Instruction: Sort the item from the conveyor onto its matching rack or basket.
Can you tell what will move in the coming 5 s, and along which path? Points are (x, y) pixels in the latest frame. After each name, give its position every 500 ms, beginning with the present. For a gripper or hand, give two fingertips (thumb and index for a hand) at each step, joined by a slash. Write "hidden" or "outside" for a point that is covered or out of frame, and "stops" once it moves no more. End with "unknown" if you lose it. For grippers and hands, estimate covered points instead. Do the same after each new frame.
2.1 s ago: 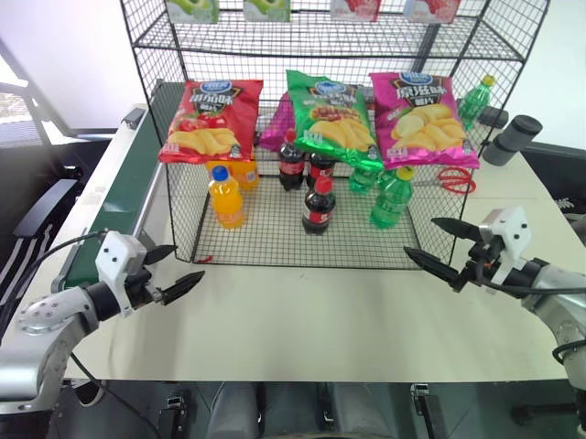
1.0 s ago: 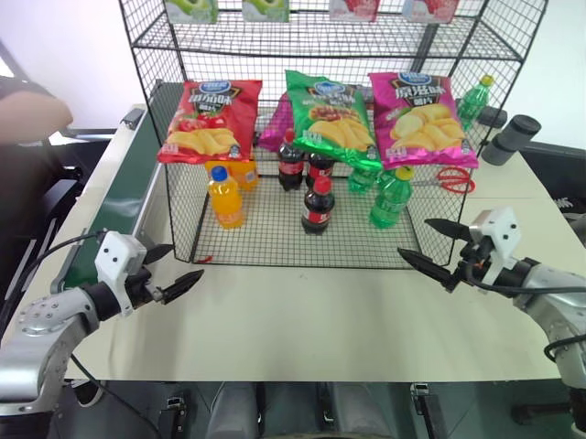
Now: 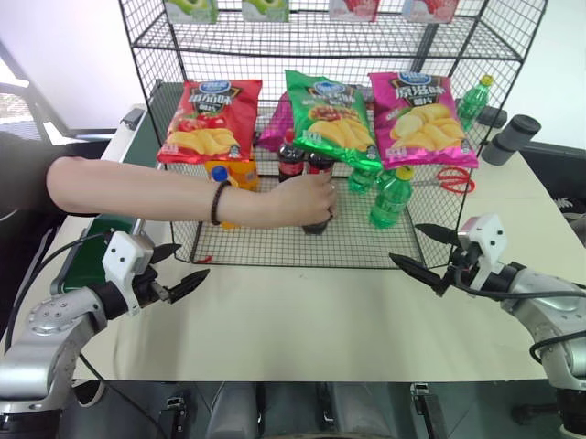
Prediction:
cola bottle with red cap: (318, 207) (220, 179) (63, 31) (148, 72) (146, 84) (143, 96) (137, 106) (128, 119) (119, 136) (109, 155) (98, 175)
left gripper: (181, 245)/(210, 269) (183, 246)/(210, 270) (178, 246)/(207, 269) (146, 235)/(182, 252) (109, 230)/(151, 234) (80, 226)/(128, 220) (83, 226)/(129, 220) (83, 227)/(129, 219) (80, 227)/(127, 219) (78, 225)/(125, 218) (74, 222)/(122, 216)
right gripper: (388, 254)/(414, 226) (390, 258)/(414, 230) (383, 261)/(407, 232) (368, 256)/(391, 227) (335, 253)/(359, 222) (306, 249)/(331, 218) (293, 246)/(317, 214) (290, 247)/(314, 216) (289, 248)/(313, 216) stops
human hand: (318, 186)/(331, 180) (244, 189)/(263, 173) outside (125, 47)/(138, 35) outside outside outside outside outside outside outside

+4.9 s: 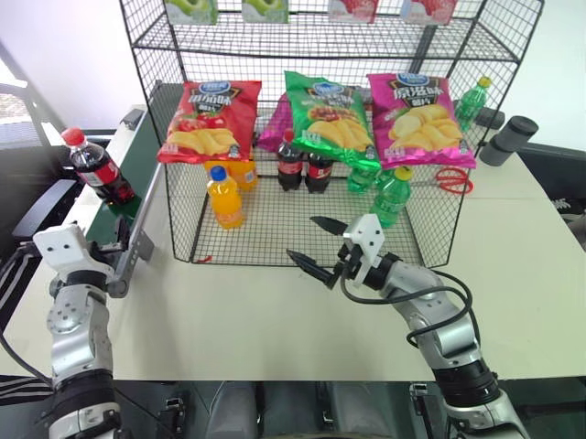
cola bottle with red cap: (100, 170) (90, 195) (78, 219) (64, 209) (193, 184) (273, 230) (279, 238) (282, 234) (308, 212) (312, 202) (311, 203)
left gripper: (75, 221)/(123, 215) (72, 224)/(120, 218) (73, 225)/(112, 217) (57, 218)/(95, 210) (197, 198)/(230, 212) (271, 237)/(289, 263) (277, 241)/(295, 269) (264, 233)/(286, 268) (228, 236)/(253, 263) (228, 234)/(255, 259) (230, 235)/(257, 259)
right gripper: (286, 250)/(309, 218) (285, 251)/(309, 219) (284, 254)/(308, 221) (287, 267)/(306, 230) (281, 248)/(298, 207) (267, 250)/(282, 216) (268, 247)/(285, 222) (269, 244)/(288, 220) (297, 218)/(319, 198) (301, 209)/(327, 191) (301, 211)/(334, 192)

